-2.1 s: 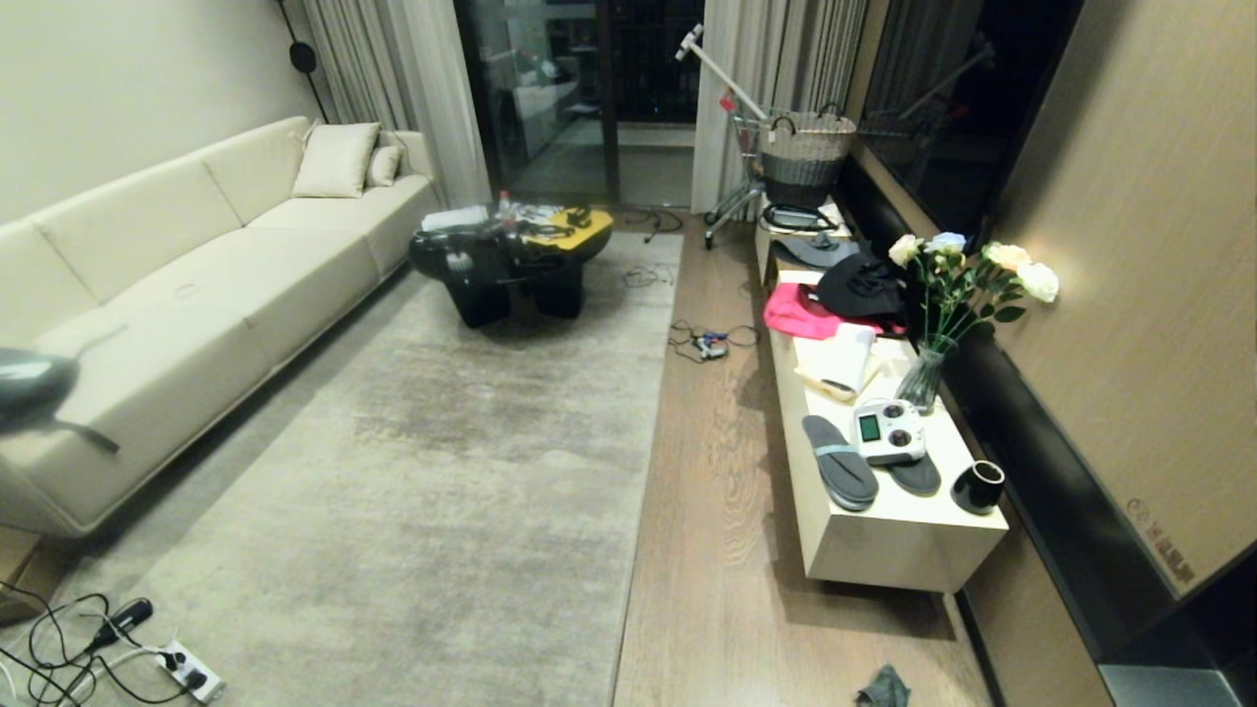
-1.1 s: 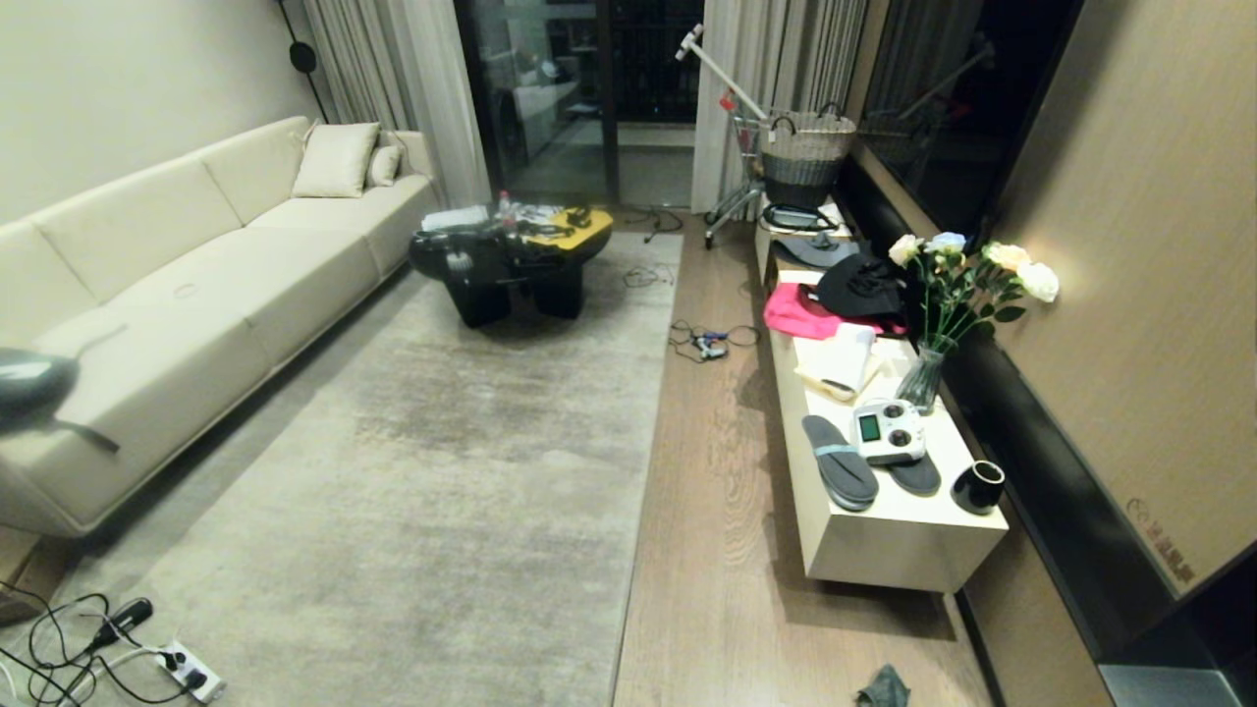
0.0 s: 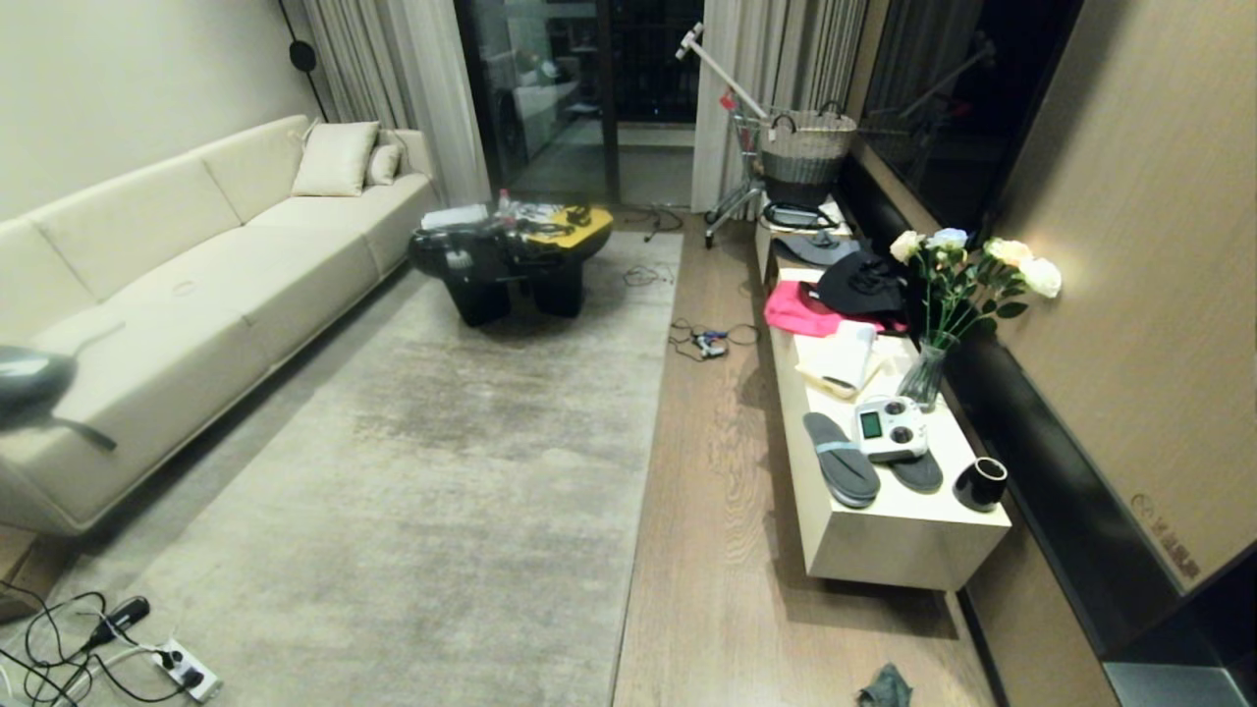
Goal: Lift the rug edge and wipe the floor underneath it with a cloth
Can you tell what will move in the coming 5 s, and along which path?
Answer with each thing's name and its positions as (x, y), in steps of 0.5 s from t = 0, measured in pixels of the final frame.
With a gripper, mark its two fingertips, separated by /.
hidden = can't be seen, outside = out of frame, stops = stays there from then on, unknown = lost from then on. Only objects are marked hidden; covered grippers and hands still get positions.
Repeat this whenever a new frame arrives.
dark gray cloth: (886, 697) (891, 694) (897, 689) (907, 680) (918, 669) (931, 655) (939, 646) stops

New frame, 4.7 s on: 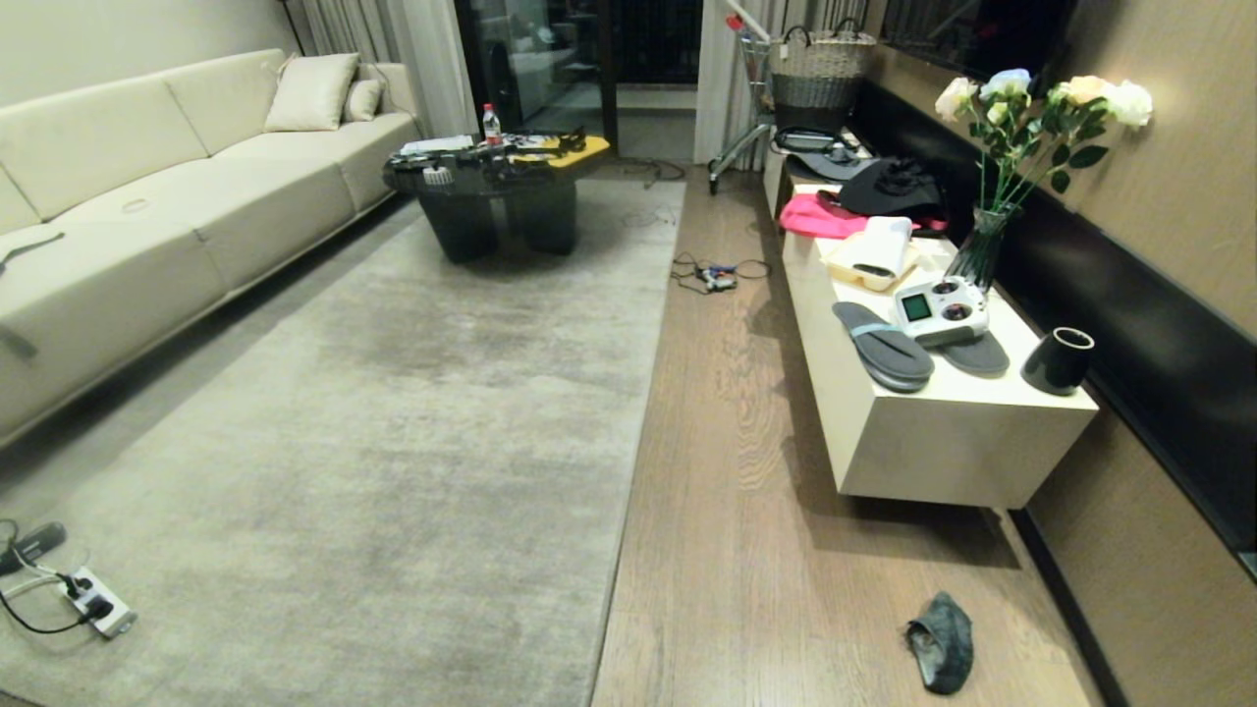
dark gray cloth: (941, 642) (941, 642) (941, 642) (941, 642) (941, 635) (941, 624) (946, 593) (952, 566) (959, 539) (970, 513) (982, 487)

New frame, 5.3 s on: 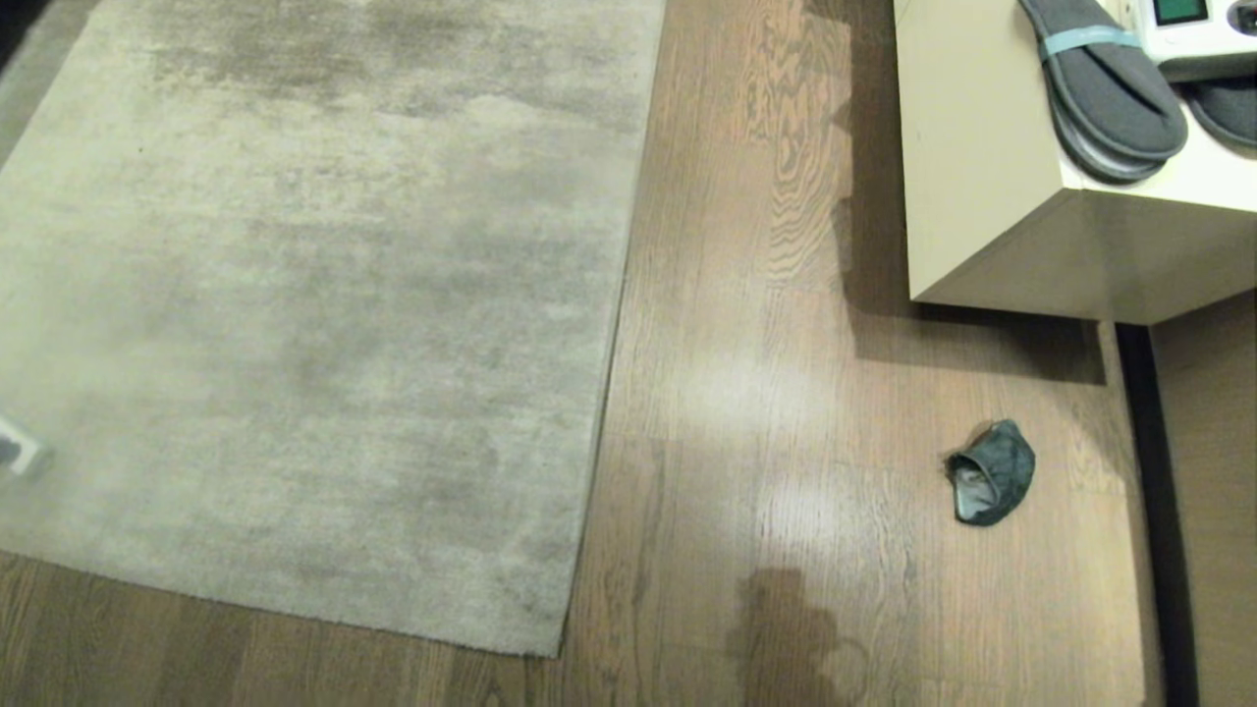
dark gray cloth: (990, 473) (1008, 449) (1036, 426) (1065, 403) (1101, 382) (1140, 364) (1156, 356) stops

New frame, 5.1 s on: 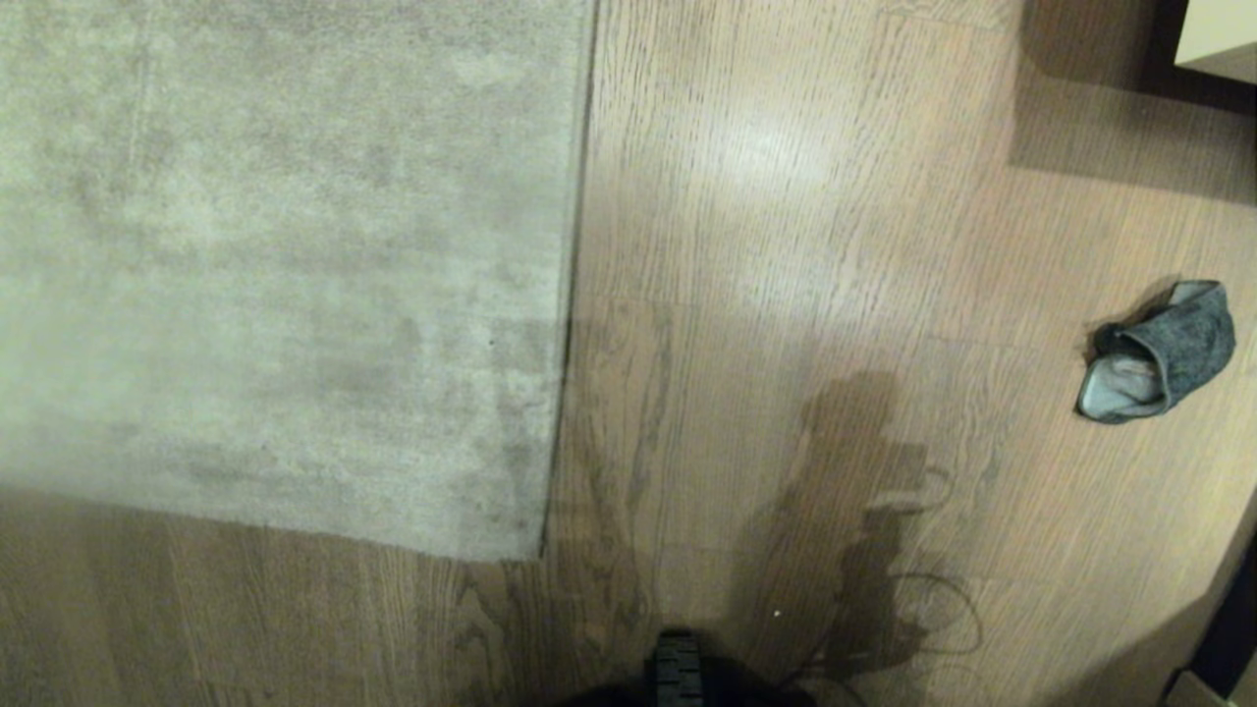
robot's right gripper: outside outside outside outside (1237, 587)/(1239, 587) (1172, 543)/(1174, 543) (1113, 451)/(1164, 450) (1163, 381)/outside (1232, 337)/outside (1252, 360)/outside (1214, 365)/outside

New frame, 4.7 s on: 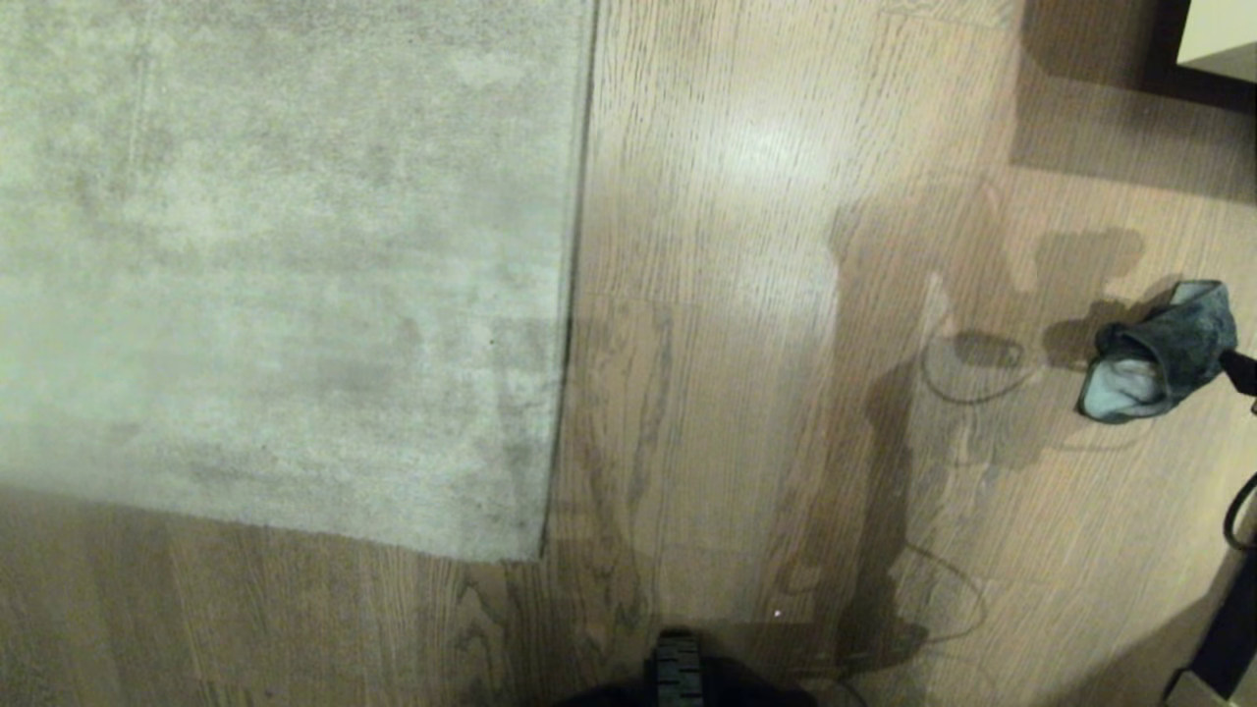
dark gray cloth: (1157, 355) (1157, 355) (1157, 355) (1159, 355) (1159, 359) (1155, 358) (1142, 362) (1130, 366) (1120, 381) (1116, 411) (1115, 448)
robot's right gripper: (1241, 360)/outside (1193, 365)/outside (1174, 359)/outside (1167, 340)/outside (1156, 354)/(1245, 379) (1172, 357)/(1195, 363) (1164, 362)/(1166, 363) (1153, 365)/(1155, 365) (1156, 381)/(1158, 382) (1155, 408)/(1157, 408) (1155, 456)/(1157, 456)

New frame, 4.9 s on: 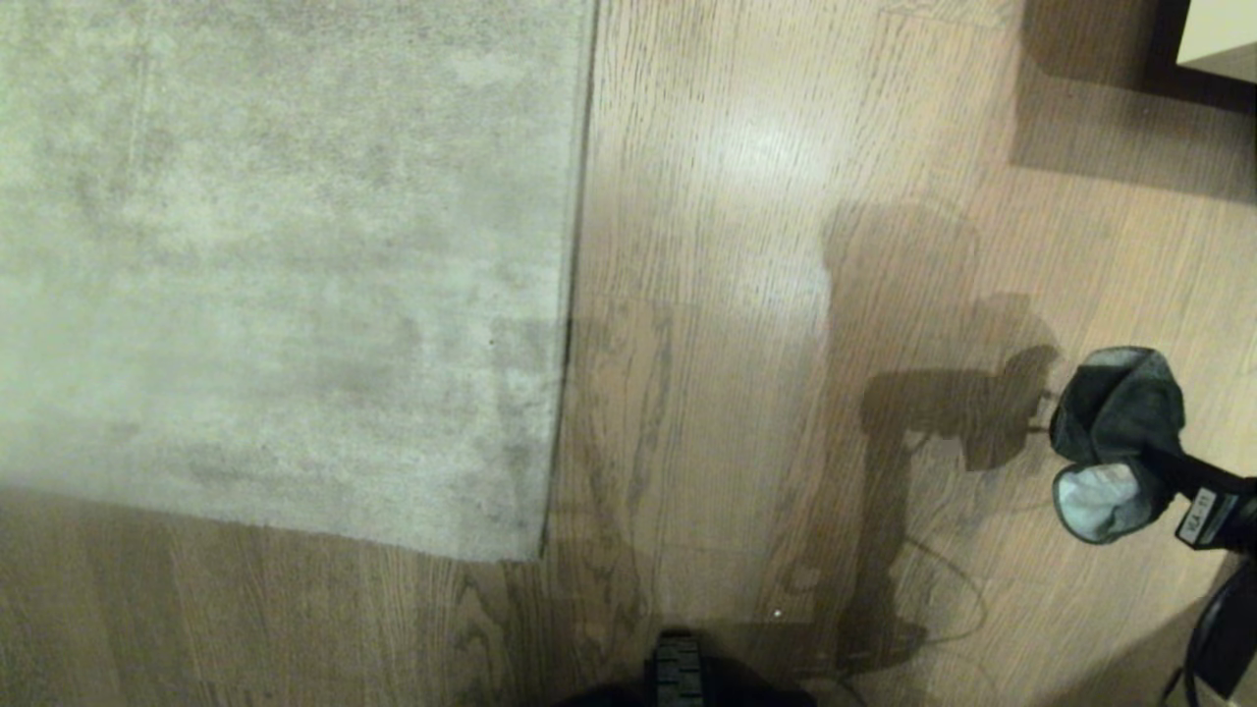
dark gray cloth: (1116, 442) (1115, 490) (1114, 538) (1161, 591) (1209, 645) (1250, 693) (1253, 699) (1253, 699) (1237, 683) (1226, 672) (1222, 668)
robot's right gripper: (1157, 448)/(1159, 448) (1151, 486)/(1153, 486) (1163, 541)/(1166, 541) (1184, 593)/(1186, 593) (1230, 680)/(1232, 680) outside outside outside outside outside outside

